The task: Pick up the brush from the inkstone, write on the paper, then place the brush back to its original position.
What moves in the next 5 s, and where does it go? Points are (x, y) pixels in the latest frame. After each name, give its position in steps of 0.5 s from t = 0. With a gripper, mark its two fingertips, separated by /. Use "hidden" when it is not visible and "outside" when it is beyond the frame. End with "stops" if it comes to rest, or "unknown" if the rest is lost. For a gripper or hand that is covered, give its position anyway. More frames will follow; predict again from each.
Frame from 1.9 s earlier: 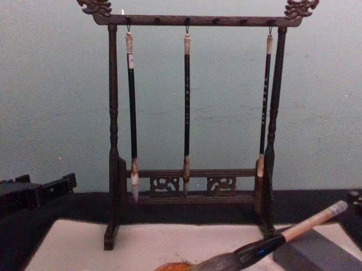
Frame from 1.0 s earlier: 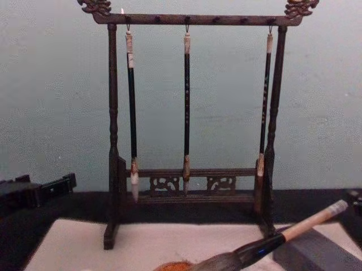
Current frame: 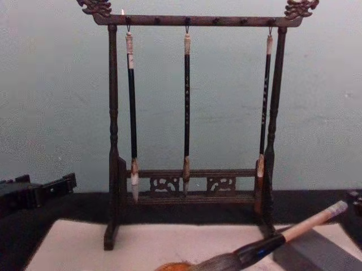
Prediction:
right gripper: (349, 198)/(361, 196) (350, 194)/(361, 197) (352, 190)/(361, 198) (353, 186)/(361, 199) (350, 181)/(361, 202) (350, 174)/(361, 204) (357, 169)/(361, 209) (355, 179)/(361, 225) (354, 186)/(361, 234) (340, 188)/(348, 239) (325, 187)/(335, 238)

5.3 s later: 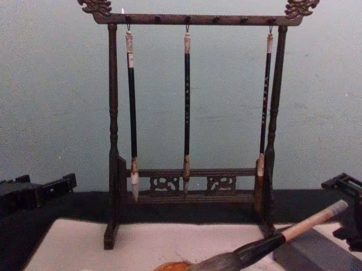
large calligraphy brush with wooden handle: (264, 247) (264, 247) (264, 247) (264, 247) (264, 247) (264, 246) (263, 243) (257, 228) (236, 209) (207, 220) (201, 235)
right gripper: (324, 185)/(336, 234) (329, 182)/(340, 229) (324, 179)/(335, 226) (320, 178)/(331, 224) (322, 182)/(332, 220) (325, 190)/(336, 213) (326, 193)/(339, 205) (321, 173)/(334, 186) (291, 132)/(304, 143) (238, 107)/(249, 113) (216, 110)/(228, 114)

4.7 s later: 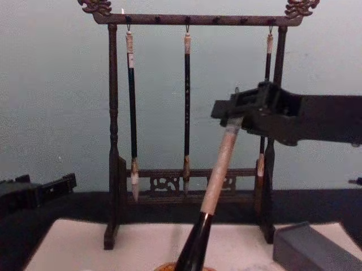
large calligraphy brush with wooden handle: (201, 235) (201, 235) (207, 237) (191, 235) (175, 233) (139, 246) (135, 268) (174, 262) (172, 238) (123, 244) (112, 244)
right gripper: (217, 110)/(228, 114) (216, 110)/(228, 114) (210, 110)/(222, 112) (173, 102)/(182, 103) (136, 94)/(143, 94) (114, 98)/(122, 98) (106, 130)/(114, 132) (150, 124)/(159, 124) (154, 97)/(163, 97) (101, 101)/(109, 101) (90, 101)/(98, 101)

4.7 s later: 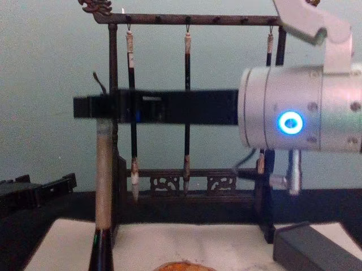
large calligraphy brush with wooden handle: (102, 250) (119, 239) (137, 228) (154, 217) (108, 243) (135, 259) (170, 257) (176, 226) (190, 190) (217, 193) (246, 205)
right gripper: (76, 107)/(85, 107) (99, 96)/(107, 96) (121, 85)/(130, 85) (144, 75)/(153, 75) (90, 97)/(99, 97) (118, 121)/(127, 122) (160, 123)/(168, 124) (180, 89)/(189, 91) (237, 72)/(247, 80) (280, 97)/(292, 109) (318, 132)/(331, 146)

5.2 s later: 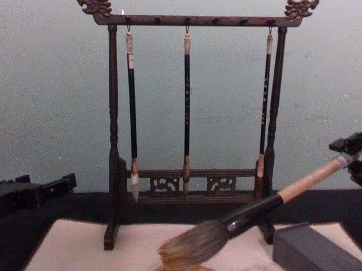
large calligraphy brush with wooden handle: (257, 210) (265, 228) (272, 244) (276, 241) (274, 238) (271, 238) (273, 241) (276, 244) (276, 246) stops
right gripper: (333, 146)/(347, 160) (337, 169)/(351, 182) (341, 188)/(354, 201) (343, 185)/(356, 198) (340, 183)/(353, 196) (337, 183)/(351, 196) (340, 189)/(354, 202) (344, 193)/(357, 209) (342, 189)/(357, 215) (339, 183)/(357, 220) (338, 179)/(359, 220)

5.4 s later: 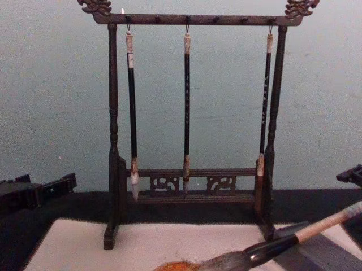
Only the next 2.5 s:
right gripper: (339, 177)/(361, 217) (316, 162)/(351, 182) (295, 154)/(340, 156) (277, 177)/(326, 169) (279, 181)/(329, 173) (291, 174)/(341, 170)

